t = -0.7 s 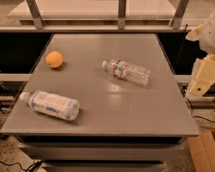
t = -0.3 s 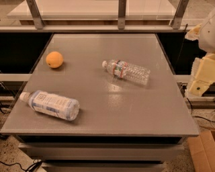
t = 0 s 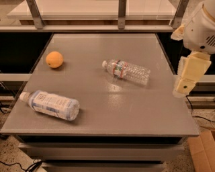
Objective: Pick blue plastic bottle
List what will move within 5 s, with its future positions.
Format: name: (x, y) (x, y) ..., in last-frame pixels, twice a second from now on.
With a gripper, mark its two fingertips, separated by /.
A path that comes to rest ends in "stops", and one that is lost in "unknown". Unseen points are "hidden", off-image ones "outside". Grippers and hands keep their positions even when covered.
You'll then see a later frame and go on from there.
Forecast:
robot gripper: (178, 95)/(173, 37) (155, 99)/(147, 42) (134, 107)/(125, 49) (114, 116)/(105, 56) (93, 125)/(85, 63) (74, 129)/(68, 68) (61, 132)/(58, 73) (57, 131)/(56, 76) (54, 131)/(55, 80) (50, 134)/(51, 85) (47, 132)/(48, 88)

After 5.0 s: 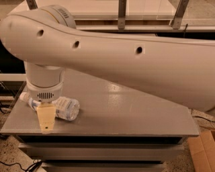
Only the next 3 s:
blue-labelled plastic bottle: (52, 105) (50, 107) (49, 107) (49, 108) (47, 101) (46, 91) (44, 80)
robot gripper: (47, 132)/(48, 88) (47, 123)/(48, 97) (47, 120)/(47, 101) (48, 120)/(47, 101) (47, 114)/(46, 94) (46, 103)/(44, 84) (44, 93)/(42, 74)

